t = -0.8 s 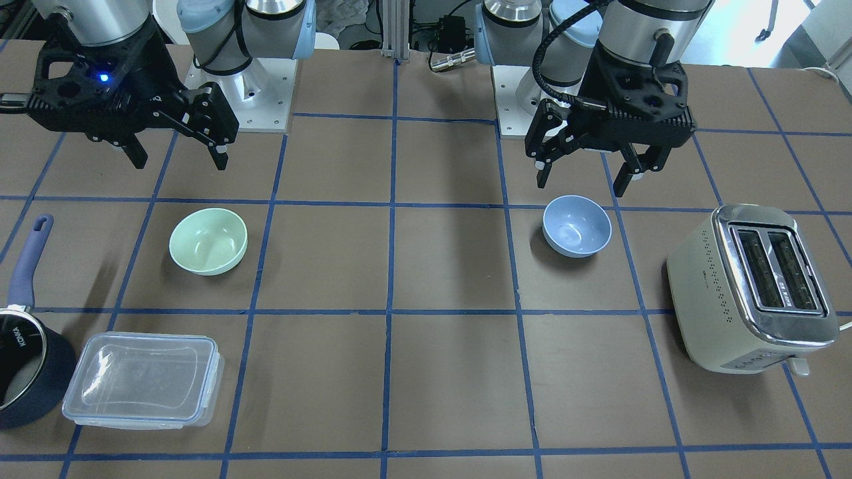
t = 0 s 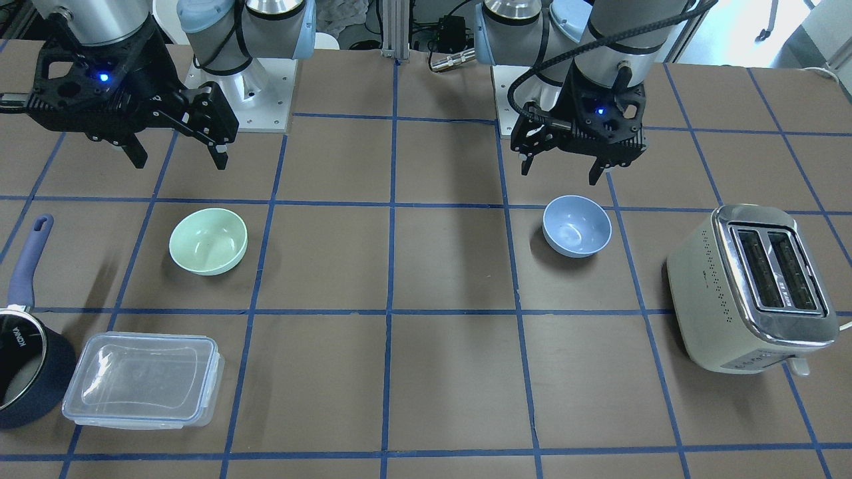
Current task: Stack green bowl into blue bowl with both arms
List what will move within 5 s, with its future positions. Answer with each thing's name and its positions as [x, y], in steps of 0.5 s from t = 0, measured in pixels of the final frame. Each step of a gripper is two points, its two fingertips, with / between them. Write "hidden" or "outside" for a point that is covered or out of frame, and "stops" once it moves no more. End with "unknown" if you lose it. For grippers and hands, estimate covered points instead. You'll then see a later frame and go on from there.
blue bowl: [576, 226] [576, 226] [577, 226] [579, 226] [580, 226] [549, 237] [502, 250] [452, 261] [408, 272] stops
green bowl: [208, 241] [208, 241] [208, 241] [208, 241] [208, 241] [208, 241] [208, 241] [208, 241] [207, 241] [201, 246] [245, 258]
robot's left gripper: [590, 181]/[528, 173] [608, 199]/[558, 200] [588, 223]/[544, 226] [561, 227]/[520, 229] [549, 228]/[543, 228] [530, 242]/[528, 242] [436, 249]/[433, 250] [389, 266]/[387, 267] [377, 278]/[373, 280] [400, 266]/[363, 276] [535, 211]/[471, 215]
robot's right gripper: [221, 165]/[148, 163] [220, 164]/[146, 163] [220, 164]/[146, 163] [217, 165]/[144, 163] [205, 176]/[133, 175] [157, 200]/[92, 201] [165, 219]/[111, 221] [194, 231]/[150, 232] [188, 235]/[176, 235] [171, 244]/[169, 244] [202, 255]/[200, 255]

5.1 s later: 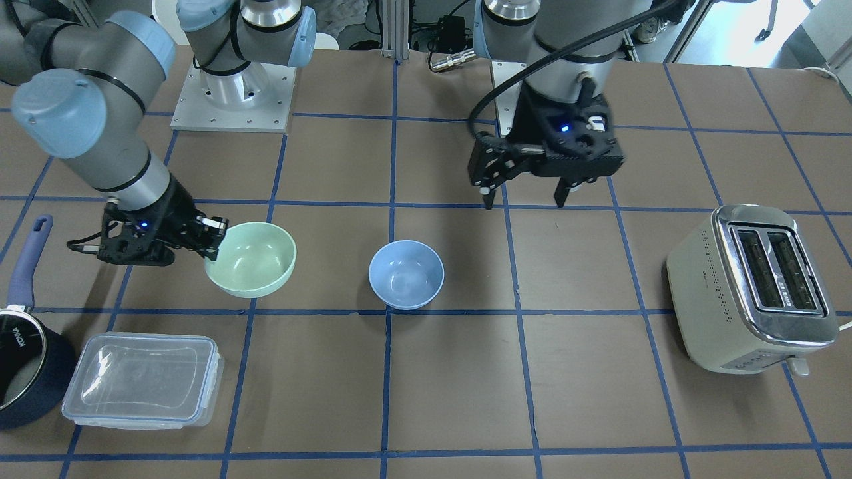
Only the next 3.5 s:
green bowl: [250, 259] [358, 244] [383, 252] [397, 263] [406, 270] stops
robot's left gripper: [553, 204]/[488, 206] [630, 172]/[561, 172] [636, 172]/[567, 172] [633, 173]/[564, 172] [630, 173]/[562, 172] [629, 172]/[561, 172] [636, 173]/[567, 173] [642, 170]/[573, 171]
robot's right gripper: [216, 254]/[214, 254] [323, 239]/[321, 239] [370, 246]/[367, 246] [373, 255]/[371, 255] [380, 259]/[357, 258] [348, 228]/[289, 225] [244, 165]/[175, 166] [210, 167]/[142, 169]

